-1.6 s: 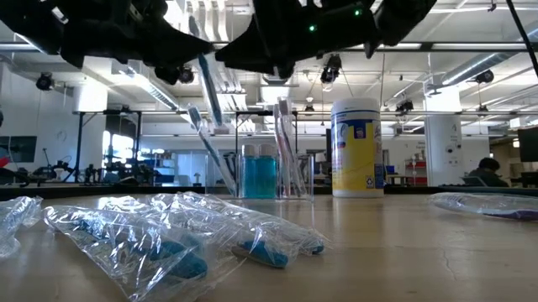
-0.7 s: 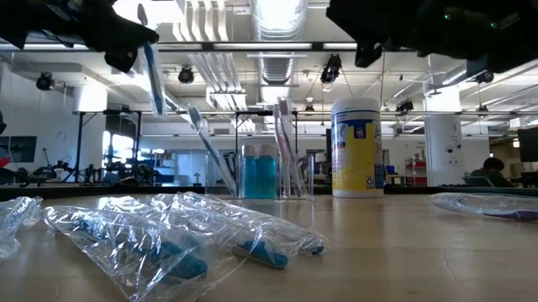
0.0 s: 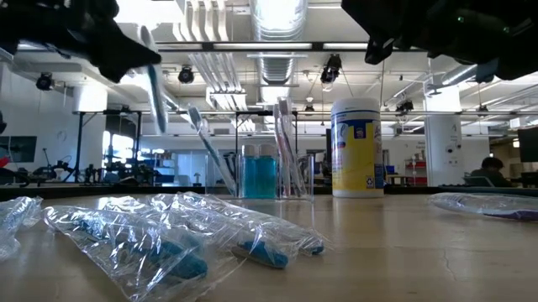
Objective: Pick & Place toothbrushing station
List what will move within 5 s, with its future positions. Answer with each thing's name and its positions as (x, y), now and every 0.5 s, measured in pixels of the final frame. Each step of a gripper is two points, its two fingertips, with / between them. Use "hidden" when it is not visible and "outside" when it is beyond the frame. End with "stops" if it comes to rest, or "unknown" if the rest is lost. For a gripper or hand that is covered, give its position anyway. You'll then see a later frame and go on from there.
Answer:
wrapped blue and white toothbrush: (155, 80) (185, 86) (214, 92) (228, 116) (231, 130) (230, 146) (229, 147) (227, 147) stops
robot's left gripper: (161, 64)/(161, 63) (192, 71)/(192, 70) (219, 72)/(219, 72) (233, 93)/(233, 93) (235, 106)/(235, 106) (237, 128)/(237, 127) (237, 136)/(238, 135) (229, 133)/(235, 130) (206, 86)/(208, 79) (162, 18)/(150, 3) outside
robot's right gripper: (341, 2)/(341, 2) (340, 4)/(340, 4) (339, 5)/(339, 5) (339, 5)/(339, 5) (339, 8)/(339, 8) (339, 8)/(339, 9) (338, 9)/(338, 9) (338, 10)/(338, 10) (338, 15)/(337, 15) stops

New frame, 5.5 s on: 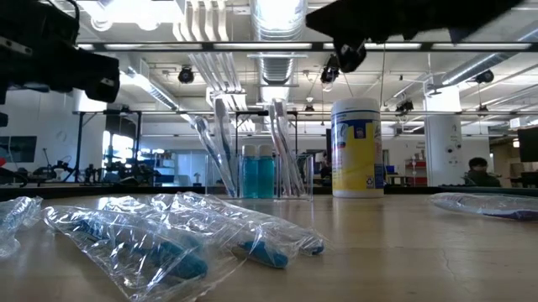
wrapped blue and white toothbrush: (254, 221) (254, 221) (251, 220) (248, 219) (248, 218) (260, 216) (267, 216) (272, 216) (274, 213) (234, 13) hidden
wrapped blue and white toothbrush: (222, 230) (222, 230) (222, 230) (222, 230) (227, 229) (251, 222) stops
robot's left gripper: (110, 62)/(109, 61) (114, 62)/(112, 61) (116, 63)/(114, 62) (116, 70)/(113, 68) (116, 71)/(113, 69) (116, 72)/(112, 70) (115, 73)/(112, 71) (115, 74)/(111, 71) (115, 73)/(112, 71) (117, 55)/(113, 52) (114, 26)/(112, 24)
robot's right gripper: (305, 19)/(305, 19) outside outside/(343, 17) (250, 145)/(286, 165) (203, 208)/(245, 213) (205, 155)/(240, 160) (245, 197)/(268, 192) (249, 221)/(270, 213) (268, 205)/(269, 204) outside outside

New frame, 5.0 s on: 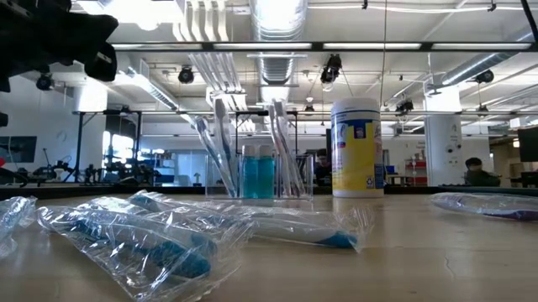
wrapped blue and white toothbrush: hidden (241, 28) (244, 42) (238, 26) (234, 16) (232, 18) (231, 19) (231, 19) (219, 20) (171, 34) (147, 56)
robot's left gripper: (114, 26)/(112, 24) (119, 30)/(115, 28) (140, 48)/(137, 45) (156, 36)/(144, 26) (186, 16)/(178, 4) (213, 9)/outside (221, 1)/outside outside outside (159, 12)/(158, 11) (145, 49)/(144, 48)
robot's right gripper: outside outside (242, 28)/(242, 29) (238, 13)/(238, 13) (232, 3)/(232, 3) (233, 10)/(233, 11) (233, 12)/(233, 12) (233, 11)/(233, 11) outside/(244, 6) outside (339, 36)/(339, 36)

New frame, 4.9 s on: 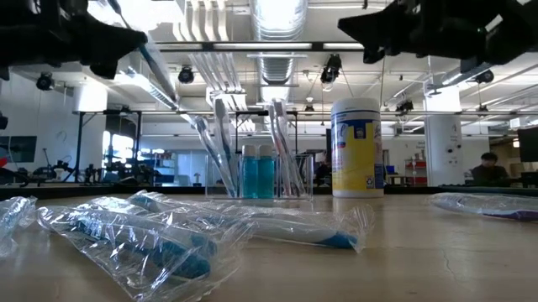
wrapped blue and white toothbrush: (147, 52) (145, 71) (143, 78) (142, 43) (180, 38) (208, 78) (223, 125) (229, 141) (231, 146) stops
robot's left gripper: (146, 44)/(145, 43) (144, 78)/(144, 77) (144, 78)/(143, 77) (142, 41)/(141, 39) (181, 27)/(181, 27) (213, 81)/(213, 80) (228, 112)/(228, 112) (235, 137)/(235, 137) (236, 148)/(237, 147) (235, 137)/(236, 135) (237, 129)/(240, 122)
robot's right gripper: (337, 24)/(337, 24) (351, 55)/(351, 55) (378, 44)/(378, 44) (382, 44)/(381, 44) (375, 43)/(374, 44) stops

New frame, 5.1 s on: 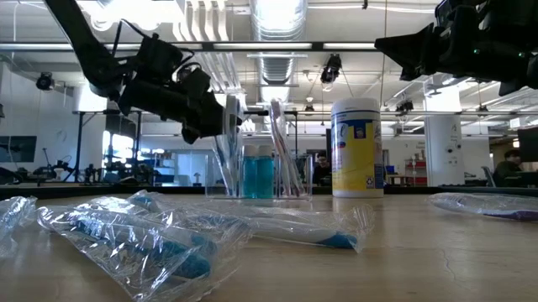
robot's left gripper: (236, 126)/(238, 119) (216, 85)/(217, 79) (197, 63)/(197, 63) (229, 102)/(229, 101) (226, 105)/(226, 105) (229, 83)/(229, 83) (166, 28)/(166, 28) (144, 64)/(143, 64) (139, 94)/(139, 94) stops
robot's right gripper: (374, 43)/(374, 43) (374, 43)/(374, 43) (374, 43)/(374, 43) (374, 42)/(374, 42) (374, 42)/(373, 42) (374, 42)/(373, 42) (372, 49)/(372, 49) (371, 51)/(371, 52) (361, 64)/(361, 64) (347, 85)/(347, 85) (297, 70)/(297, 70)

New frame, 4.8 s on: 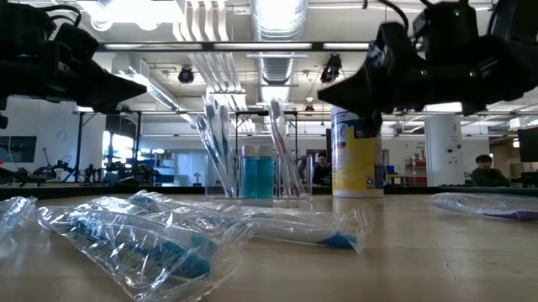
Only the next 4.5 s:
robot's left gripper: (142, 96)/(141, 95) (140, 97)/(140, 97) (136, 85)/(135, 84) stops
robot's right gripper: (316, 94)/(316, 94) (284, 63)/(284, 63) (255, 22)/(255, 22) (218, 78)/(235, 92) (186, 110)/(220, 131) (227, 136)/(258, 151) (270, 206)/(301, 209) (256, 198)/(289, 202) (259, 196)/(292, 203) (288, 259)/(312, 250)

